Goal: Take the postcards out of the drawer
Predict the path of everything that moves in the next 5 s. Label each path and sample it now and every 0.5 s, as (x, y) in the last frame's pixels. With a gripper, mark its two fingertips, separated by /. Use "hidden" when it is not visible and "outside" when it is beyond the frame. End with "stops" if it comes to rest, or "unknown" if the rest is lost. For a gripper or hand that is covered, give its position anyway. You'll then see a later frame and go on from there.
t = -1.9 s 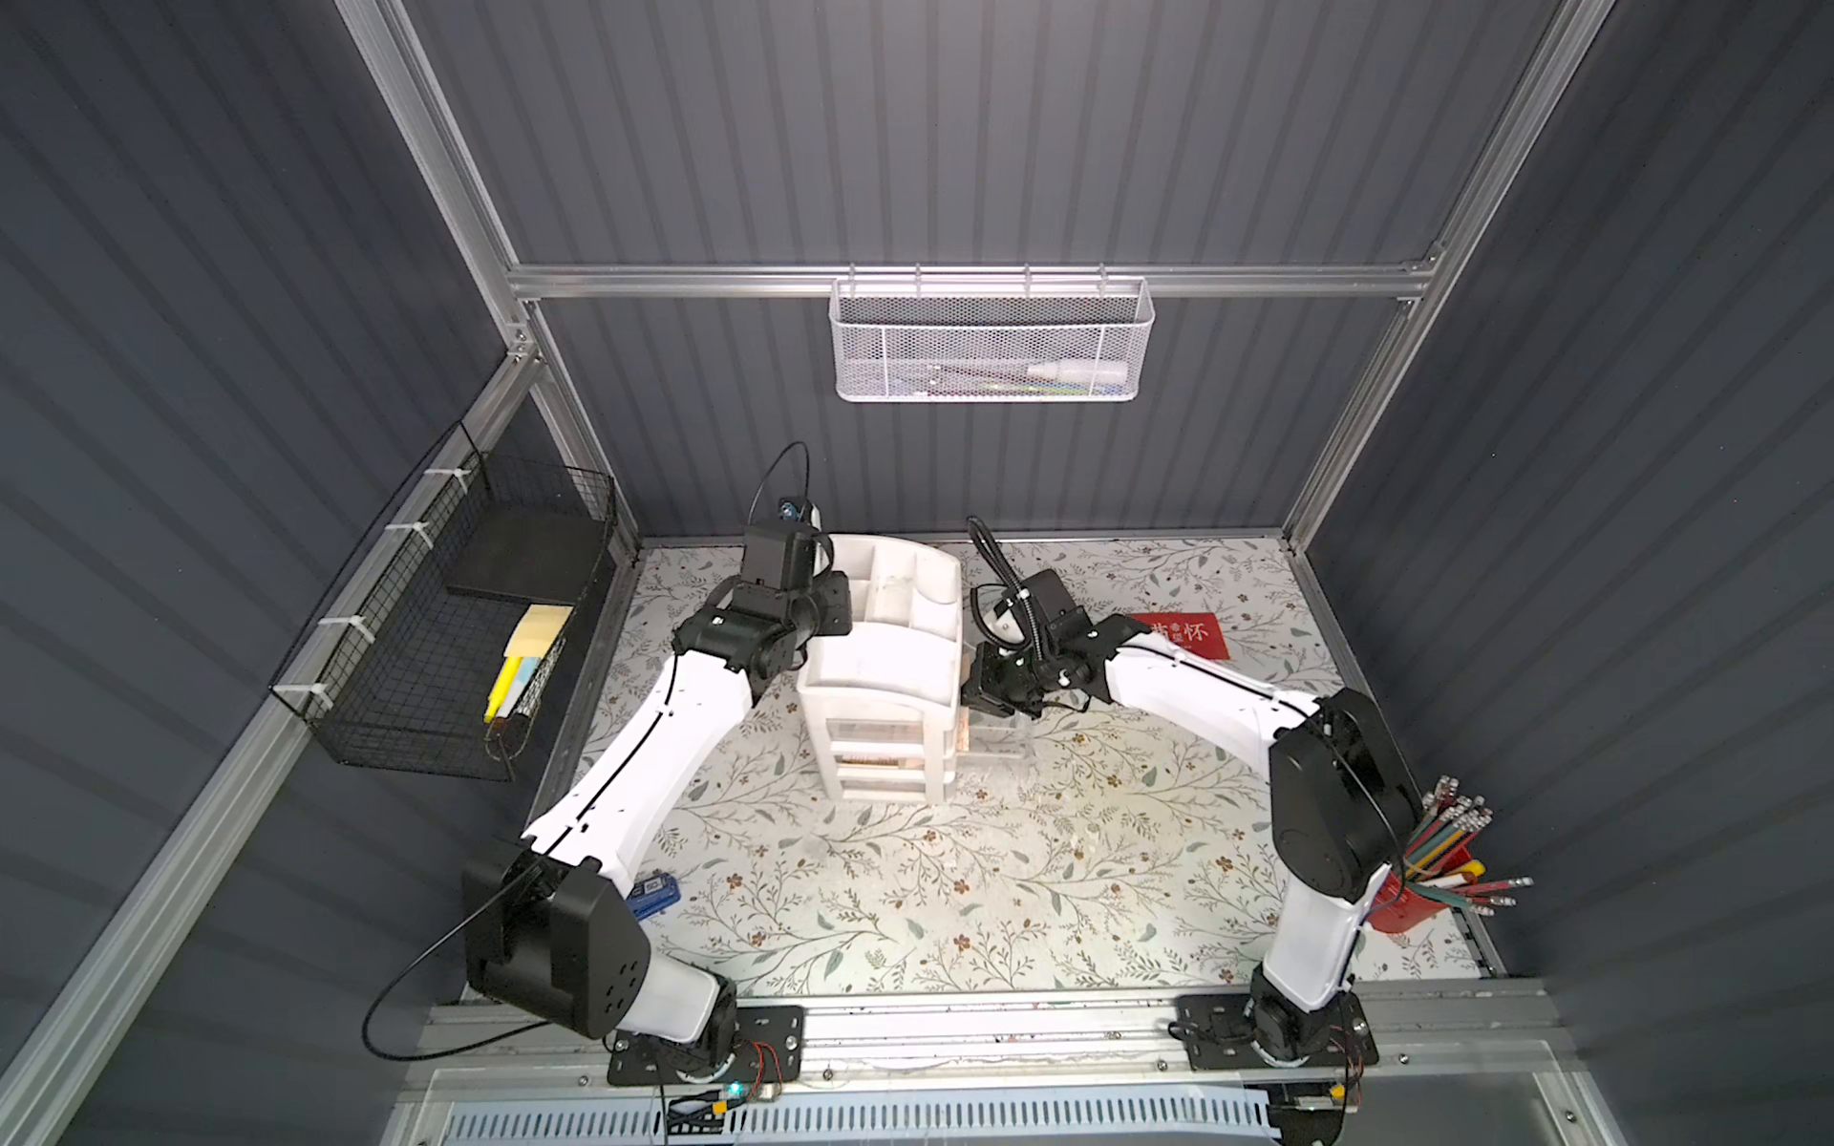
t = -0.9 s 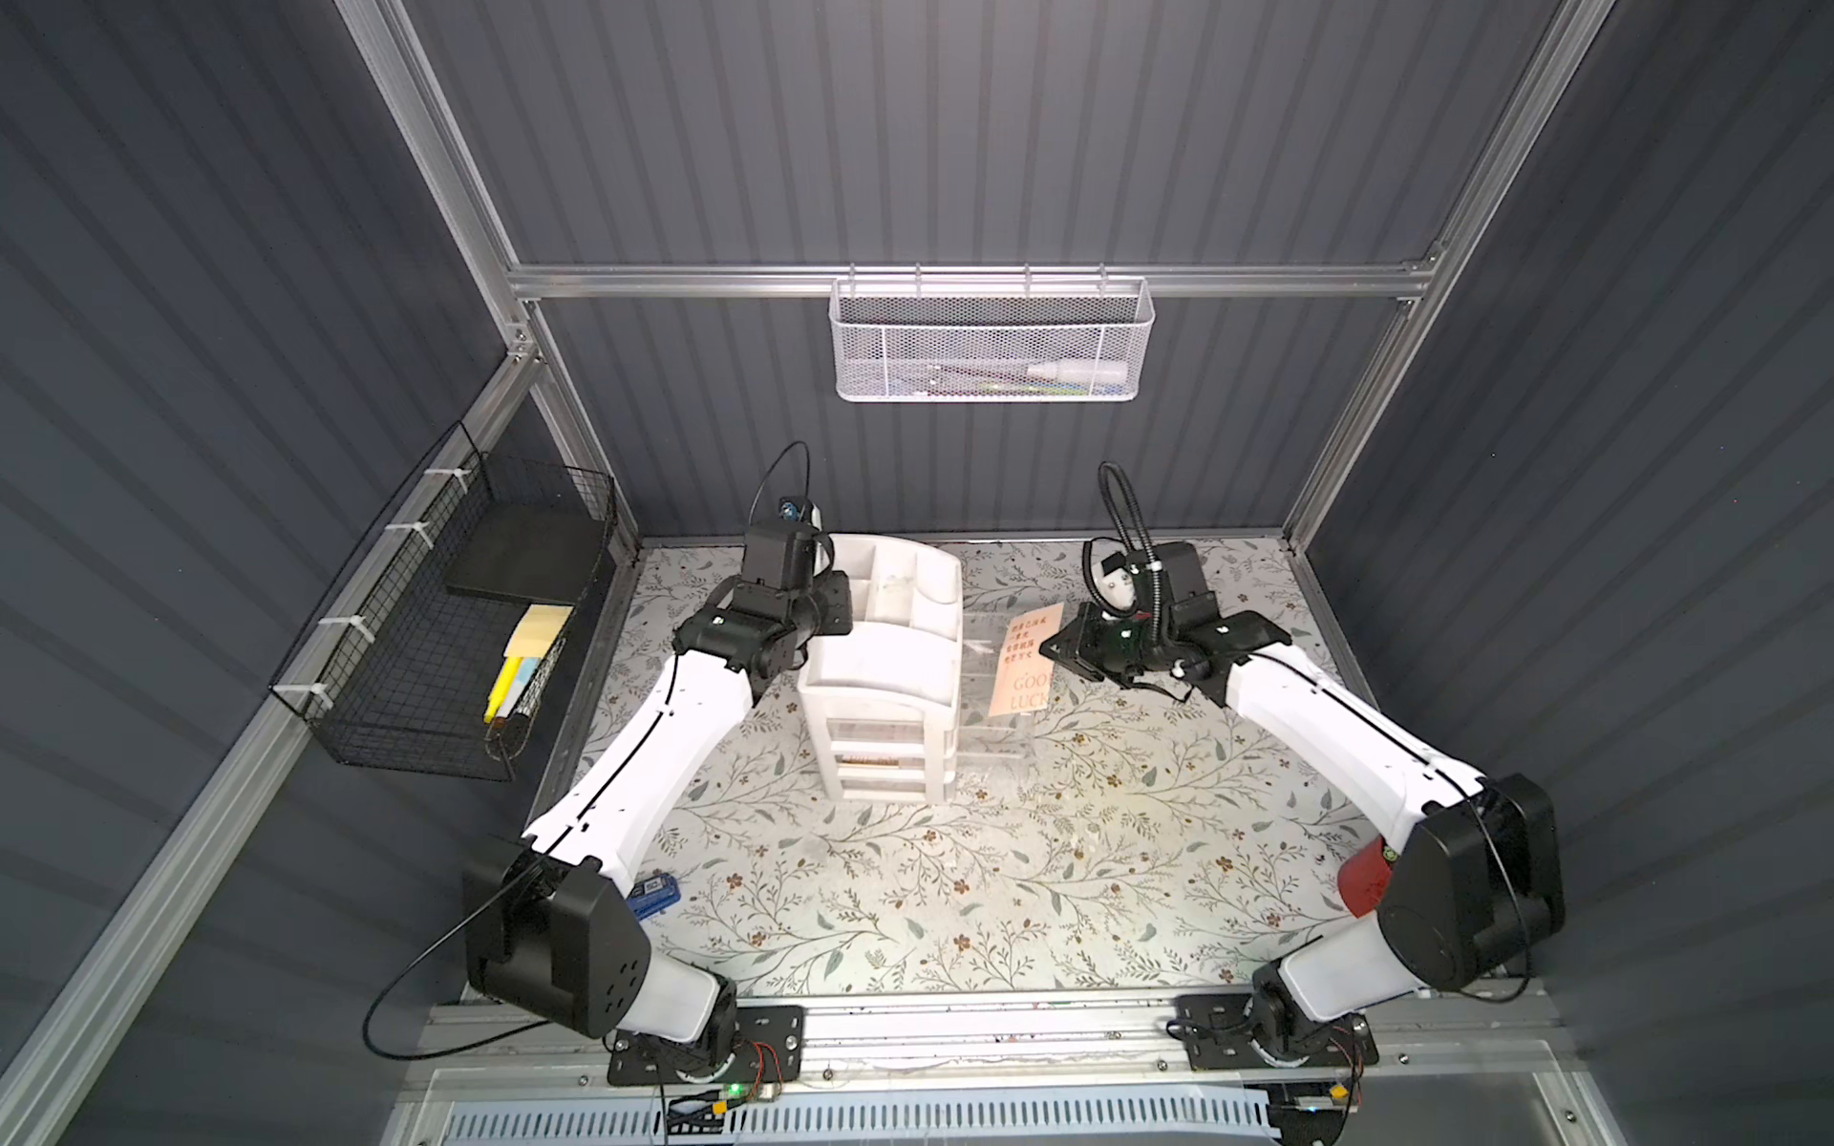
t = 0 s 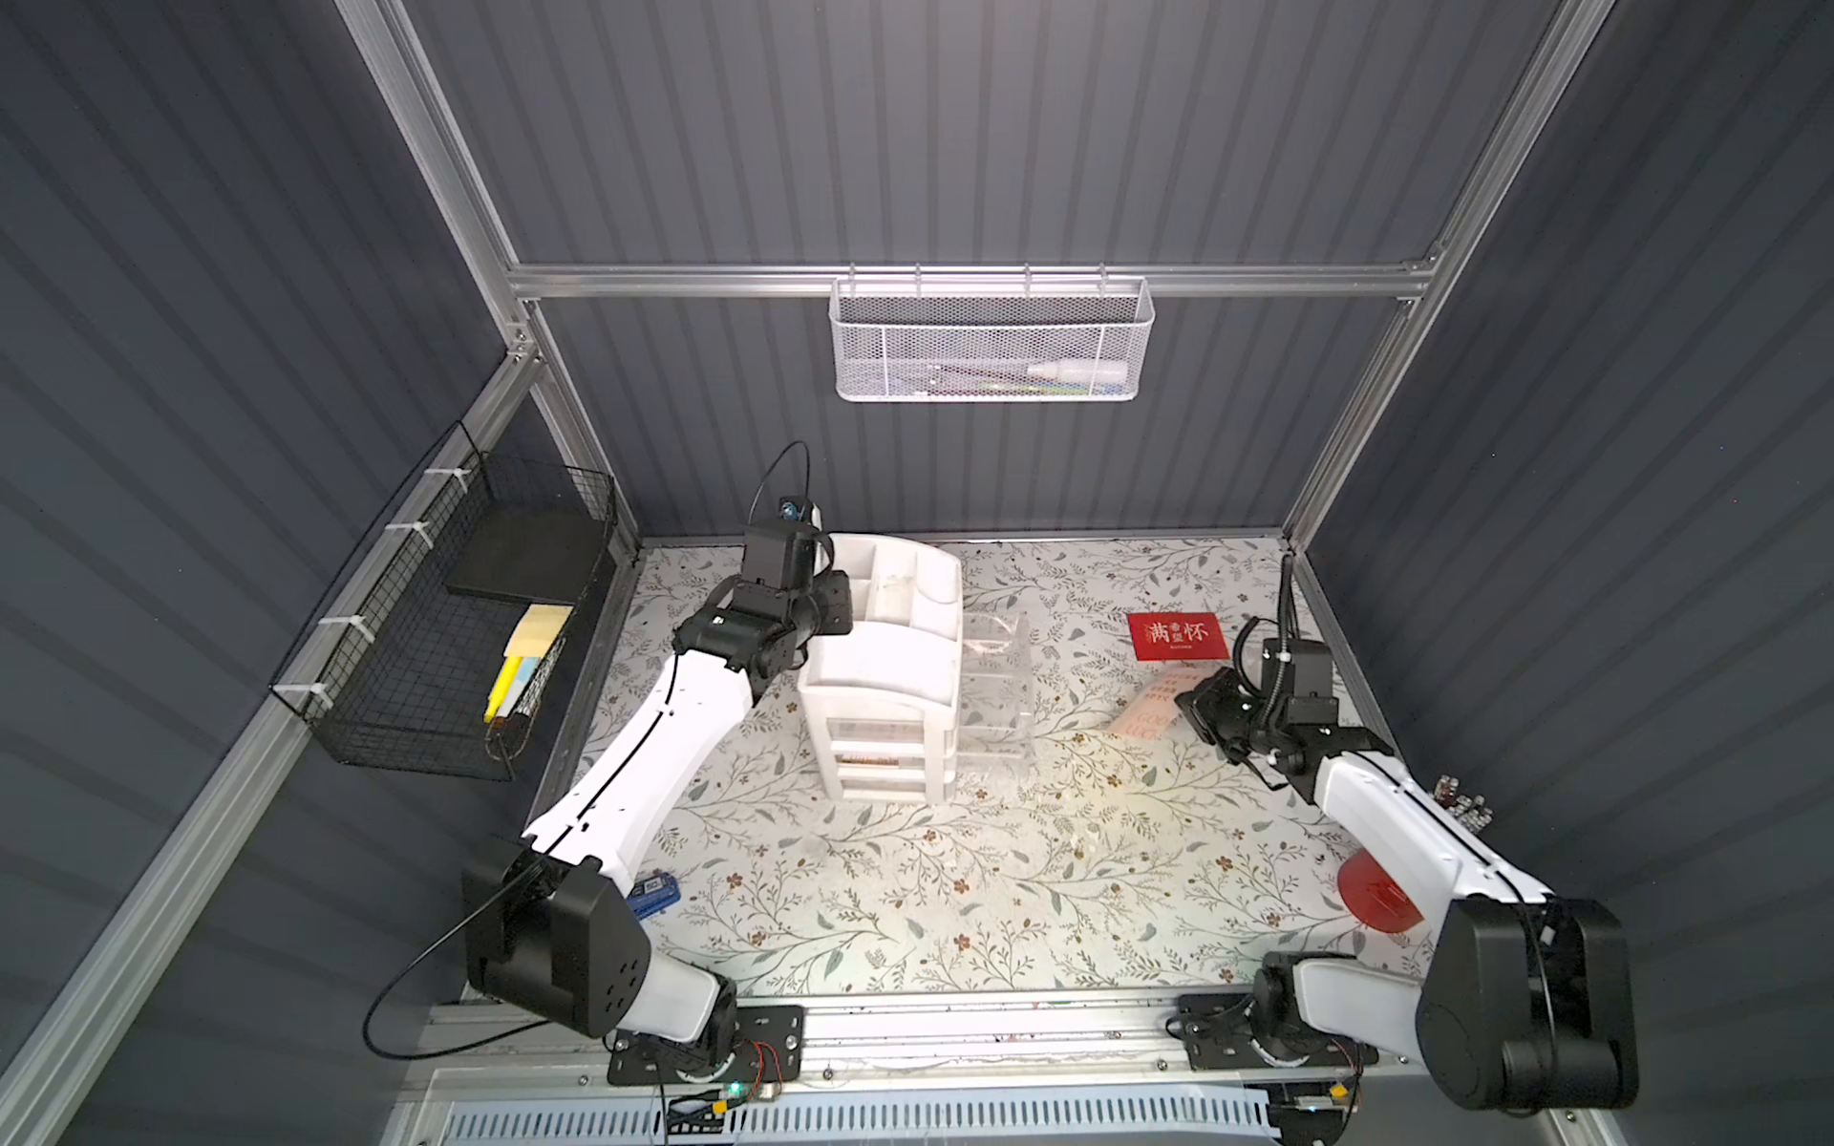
pale pink postcard: (1158, 702) (1201, 719) (1199, 717) (1196, 710) stops
robot's right gripper: (1179, 699)/(1180, 700) (1231, 717)/(1231, 719) (1225, 724)/(1225, 726) (1212, 728)/(1212, 729) (1210, 719)/(1210, 721) (1210, 705)/(1211, 715) (1211, 695)/(1211, 715) (1211, 689)/(1211, 726) (1207, 689)/(1209, 732) (1196, 698)/(1199, 741) (1184, 686)/(1194, 727)

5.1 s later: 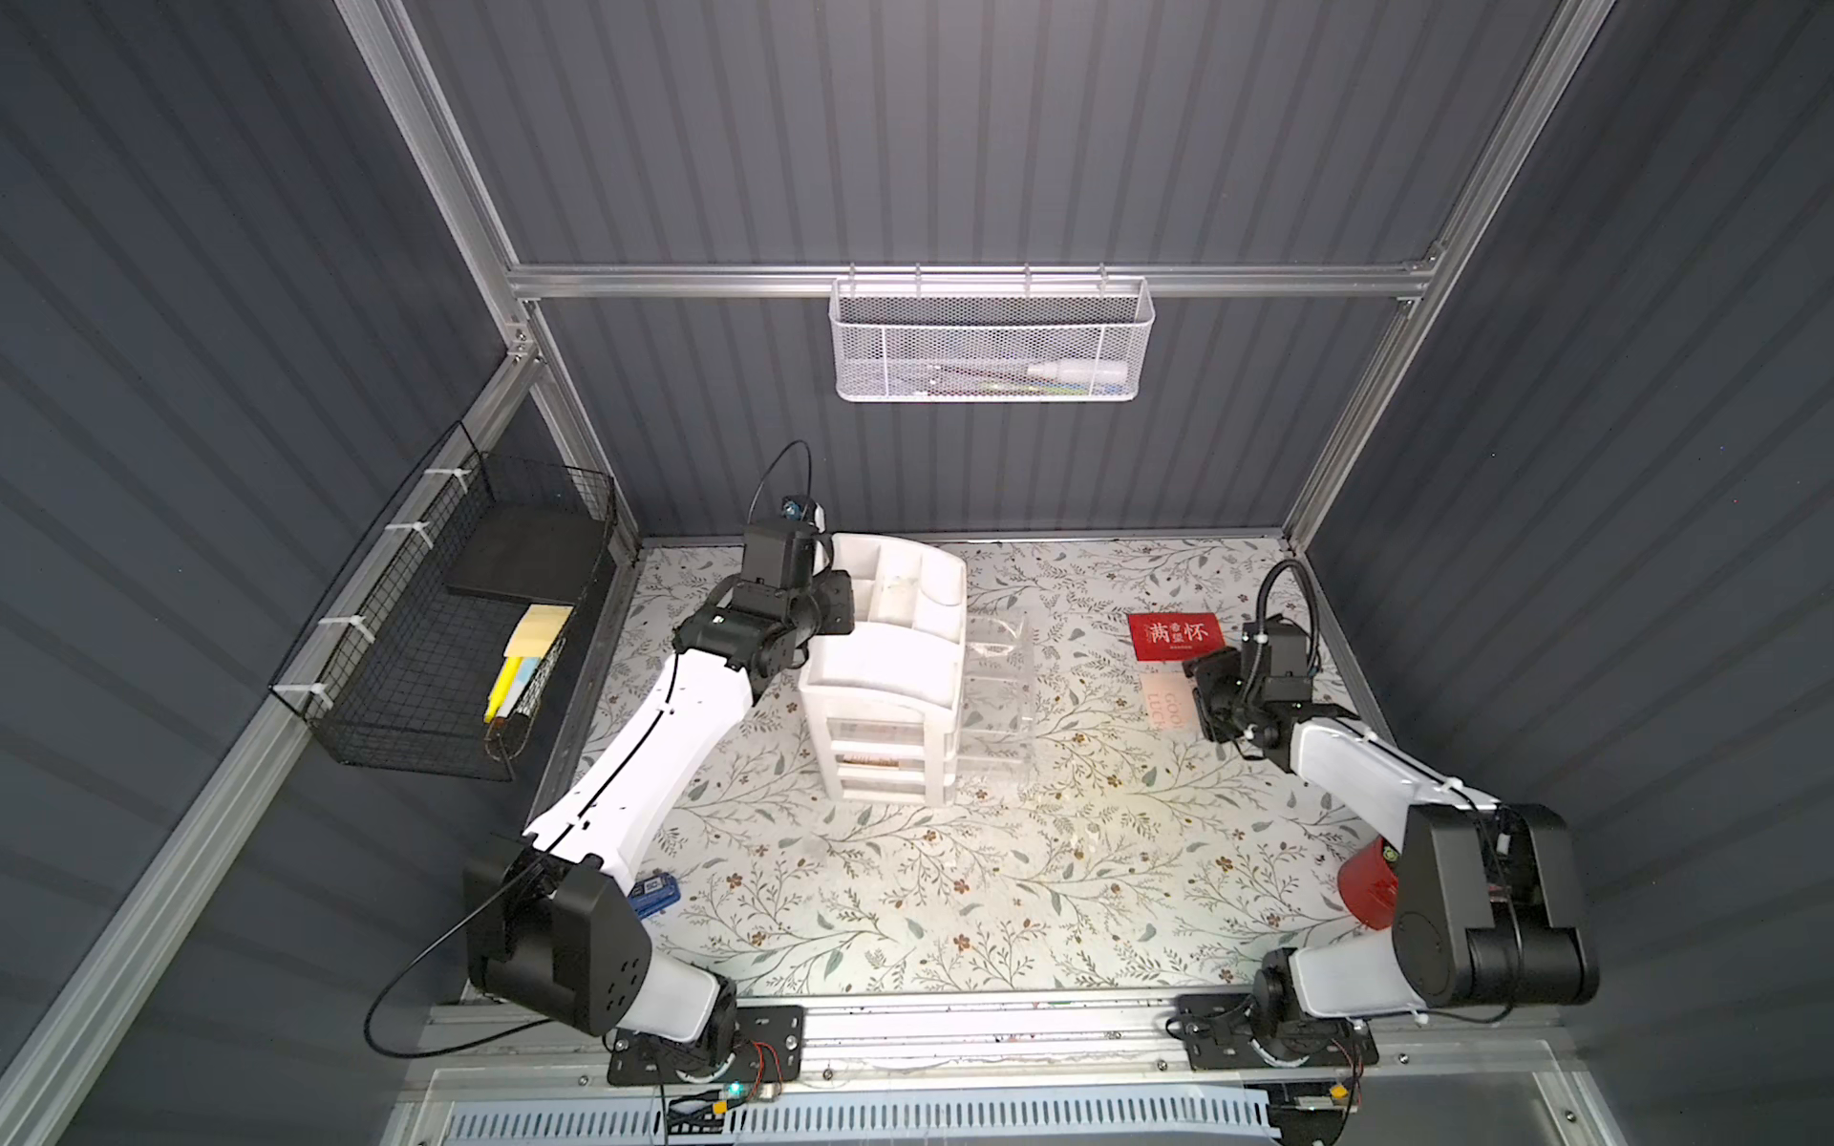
clear plastic drawer: (989, 690) (989, 690) (989, 690) (989, 690) (978, 690) (956, 690) (931, 690) hidden hidden hidden hidden
robot's right gripper: (1188, 663)/(1200, 703) (1175, 617)/(1194, 649) (1136, 643)/(1148, 659) (1071, 677)/(1079, 685) (1030, 689)/(1037, 695) (1005, 683)/(1012, 689) (980, 683)/(987, 688) (959, 684)/(966, 690) (957, 686)/(965, 691) (967, 690)/(975, 697) (970, 698)/(986, 714)

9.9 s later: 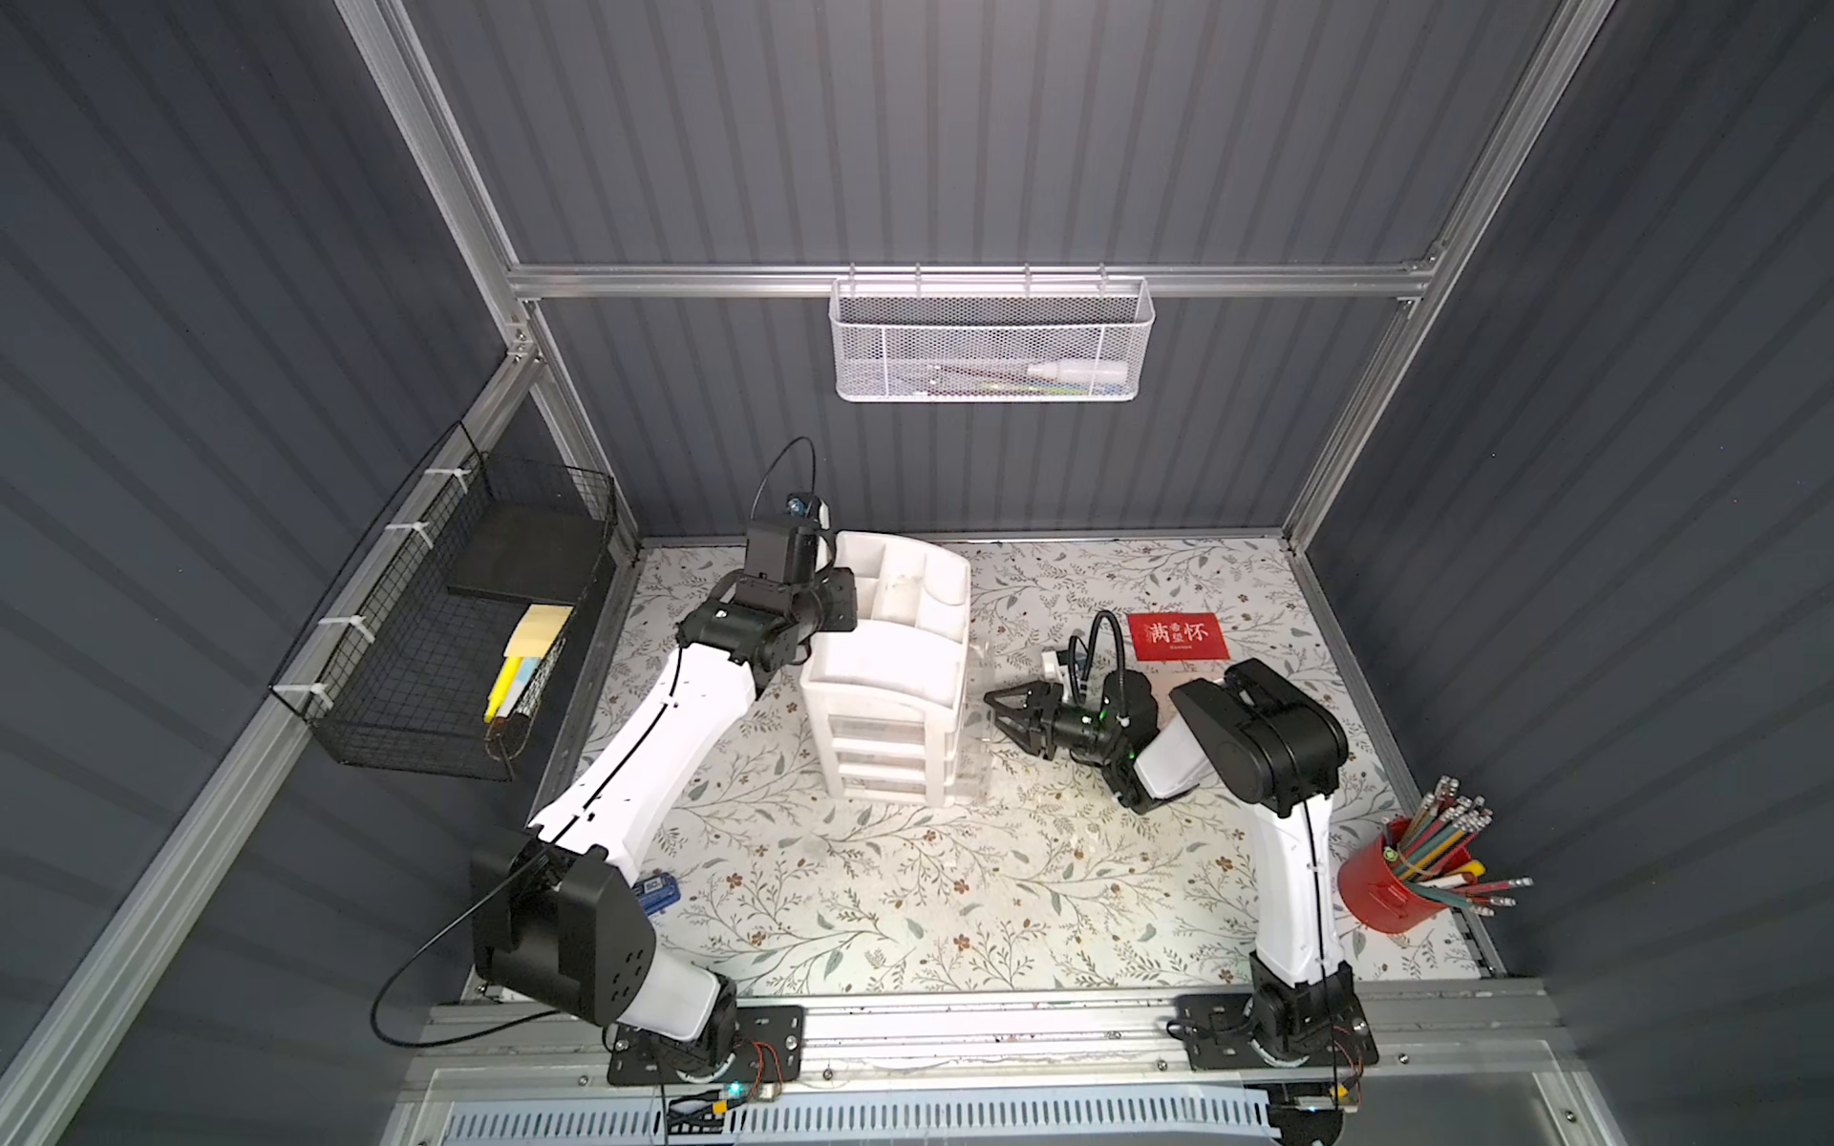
clear plastic drawer: (934, 716) (939, 716) (957, 718) (975, 719) (987, 719) (989, 719) (989, 719) (984, 713) stops
robot's right gripper: (984, 699)/(987, 716) (987, 703)/(989, 716) (1010, 702)/(1012, 715) (1026, 704)/(1027, 716) (1037, 704)/(1039, 717) (1039, 702)/(1041, 715) (1045, 705)/(1051, 722) (1053, 672)/(1068, 688) (995, 682)/(1023, 692) (978, 702)/(1010, 711) (968, 706)/(1002, 714)

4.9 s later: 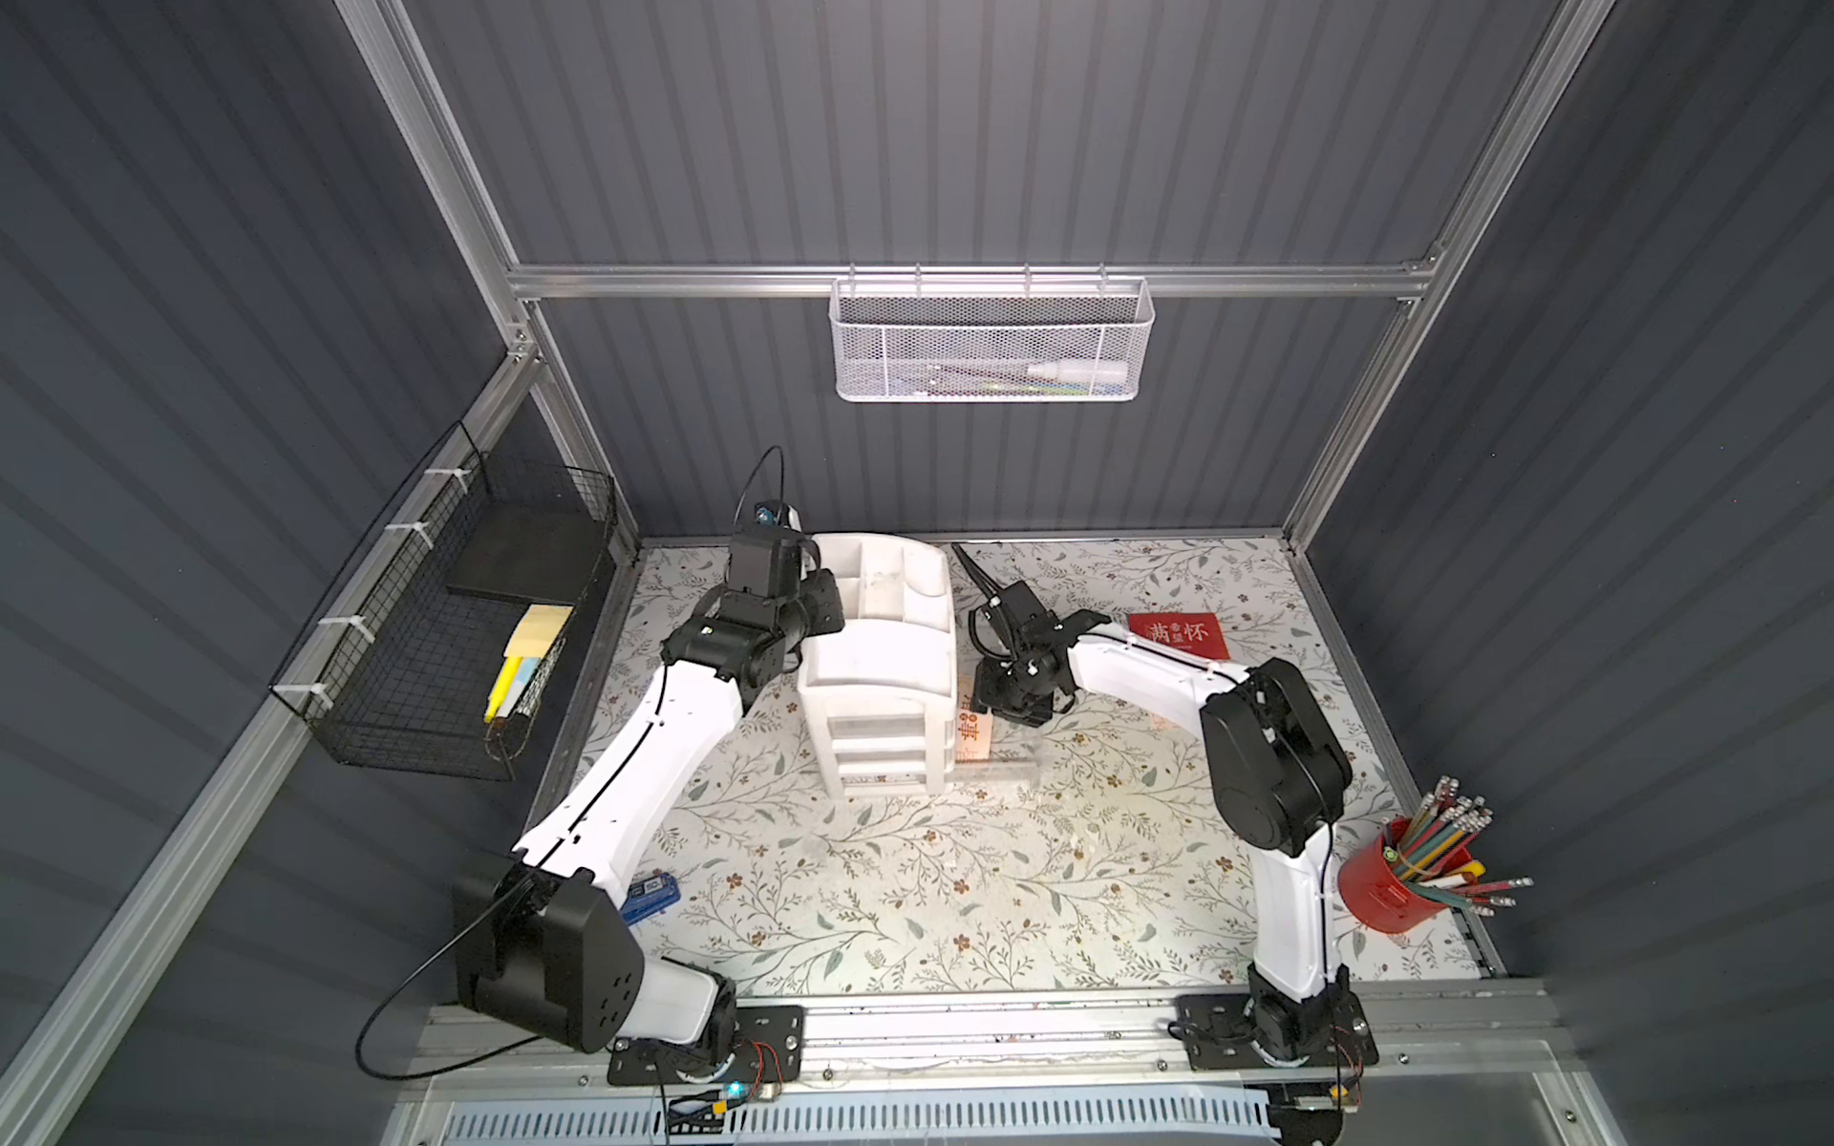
robot's right gripper: (970, 707)/(1003, 715) (966, 712)/(1000, 721) (956, 710)/(988, 719) (949, 707)/(980, 717) (948, 706)/(975, 715) (947, 705)/(969, 713) (947, 704)/(963, 710) (947, 705)/(953, 707) (948, 706)/(950, 706) (962, 688)/(962, 689) (977, 691)/(978, 691)

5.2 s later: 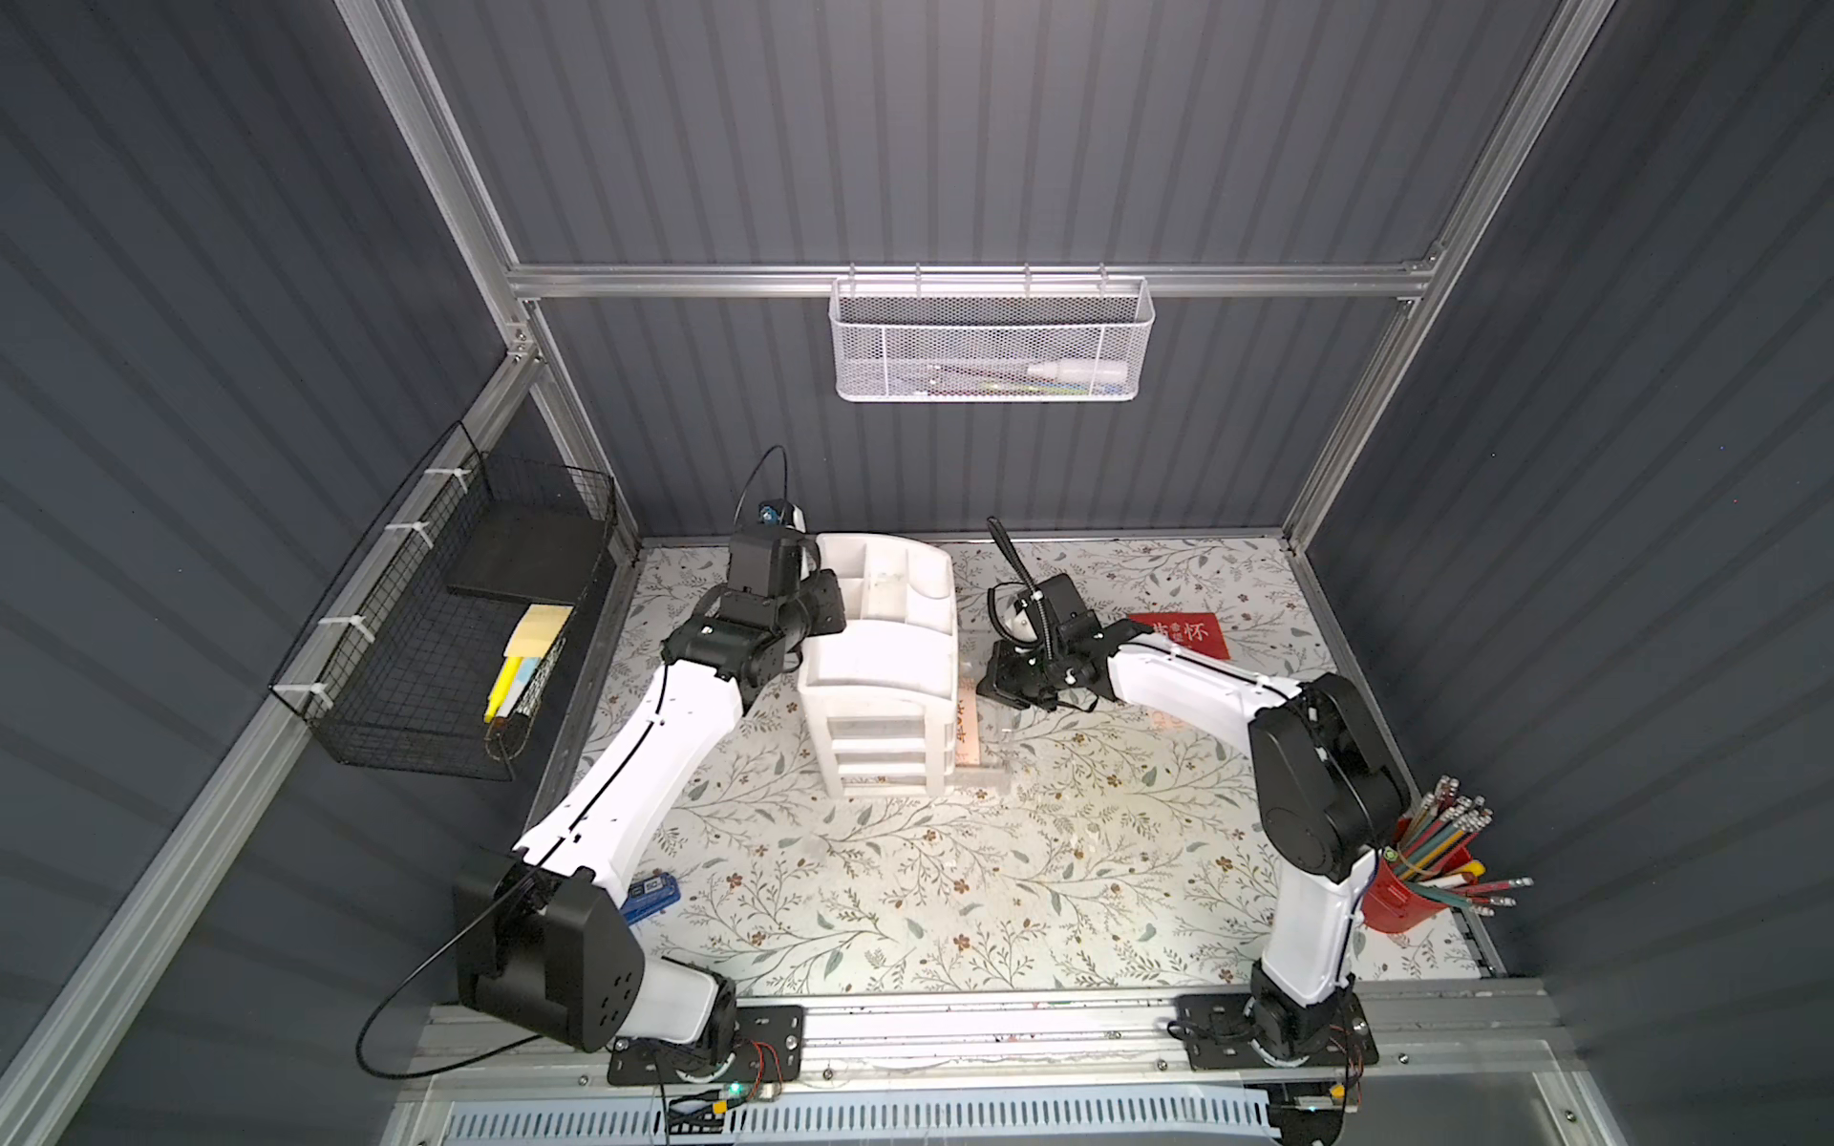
robot's right gripper: (978, 690)/(979, 691) (993, 697)/(999, 699) (1011, 688)/(1018, 690) (1025, 694)/(1032, 695) (995, 690)/(1003, 692) (994, 709)/(1001, 710) (1008, 704)/(1016, 705) (1016, 696)/(1024, 696) (1021, 680)/(1032, 682) (1016, 696)/(1028, 698) (1015, 699)/(1019, 699)

